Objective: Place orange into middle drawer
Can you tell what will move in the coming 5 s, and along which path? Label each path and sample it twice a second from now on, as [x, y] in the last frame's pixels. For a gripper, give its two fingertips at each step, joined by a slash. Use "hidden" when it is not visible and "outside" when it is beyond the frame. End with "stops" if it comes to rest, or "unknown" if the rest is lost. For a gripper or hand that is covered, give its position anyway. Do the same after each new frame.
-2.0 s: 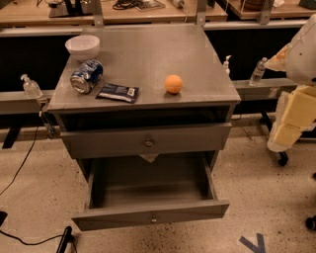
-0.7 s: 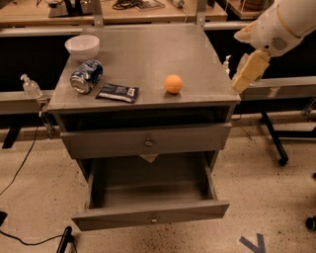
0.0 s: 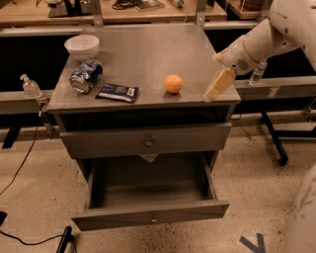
robot gripper with yellow fingers: [206, 99]/[214, 57] [202, 100]/[208, 58] [187, 99]/[195, 60] [166, 97]/[178, 62] [156, 100]/[173, 66] [156, 100]/[173, 67] [160, 95]/[174, 66] [163, 88]/[169, 73] [166, 87]/[170, 75] [166, 87]/[169, 74] [164, 84]/[167, 71]

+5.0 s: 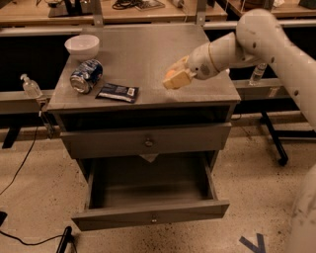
orange: [174, 79] [164, 76] [160, 87] [157, 95] [153, 104] [161, 122] [176, 140] [178, 158] [181, 175] [176, 180] [171, 185]
robot gripper with yellow fingers: [164, 84]/[167, 71] [155, 81]/[156, 67] [150, 93]/[151, 78] [147, 101]/[148, 85] [140, 112]/[143, 93] [149, 130]/[153, 111] [165, 147]/[168, 130] [169, 164]/[171, 148] [172, 181]/[173, 166] [167, 187]/[168, 172] [163, 192]/[163, 178]

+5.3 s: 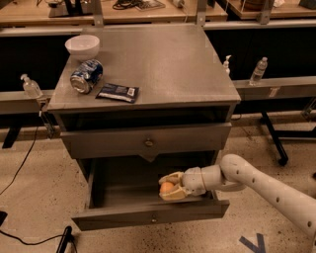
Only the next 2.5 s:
orange: [167, 189] [168, 192] [169, 191] [169, 188] [172, 186] [174, 183]
robot gripper with yellow fingers: [160, 196]/[160, 181] [161, 198]/[161, 185] [162, 197]/[162, 184] [162, 193]/[163, 181] [165, 191]/[166, 178] [167, 189]/[168, 176]

